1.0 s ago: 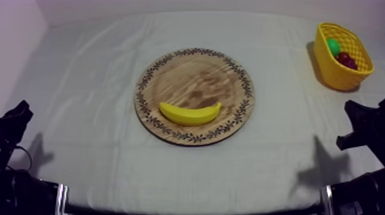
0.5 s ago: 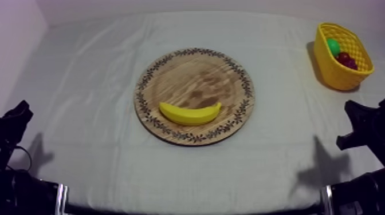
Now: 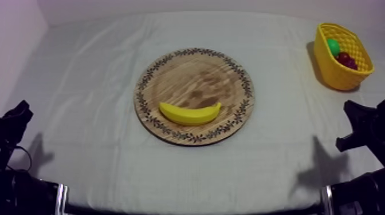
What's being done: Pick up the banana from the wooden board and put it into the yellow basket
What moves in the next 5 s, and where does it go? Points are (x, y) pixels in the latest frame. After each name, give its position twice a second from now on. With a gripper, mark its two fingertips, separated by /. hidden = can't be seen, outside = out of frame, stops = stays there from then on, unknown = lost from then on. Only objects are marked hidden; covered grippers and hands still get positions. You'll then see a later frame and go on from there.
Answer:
robot's right gripper: (351, 111)/(351, 111) (351, 111)/(352, 111) (364, 95)/(364, 95) (376, 47)/(377, 46) (352, 4)/(352, 4) (283, 21)/(283, 20) (237, 64)/(240, 54) (217, 87)/(225, 48) (207, 111)/(214, 74) (197, 122)/(205, 89) (197, 123)/(203, 99)

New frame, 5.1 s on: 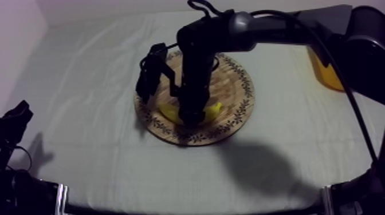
yellow banana: (189, 115) (196, 95) (229, 43) (300, 14) hidden hidden hidden hidden hidden hidden hidden
robot's right gripper: (198, 121)/(203, 100) (201, 111)/(205, 96) (225, 59)/(233, 46) (302, 5)/(315, 0) (338, 16)/(351, 15) (344, 22)/(365, 23) (342, 16)/(356, 16) (336, 22)/(340, 22) (348, 65)/(351, 65) (348, 112)/(349, 112) (346, 119)/(346, 119)

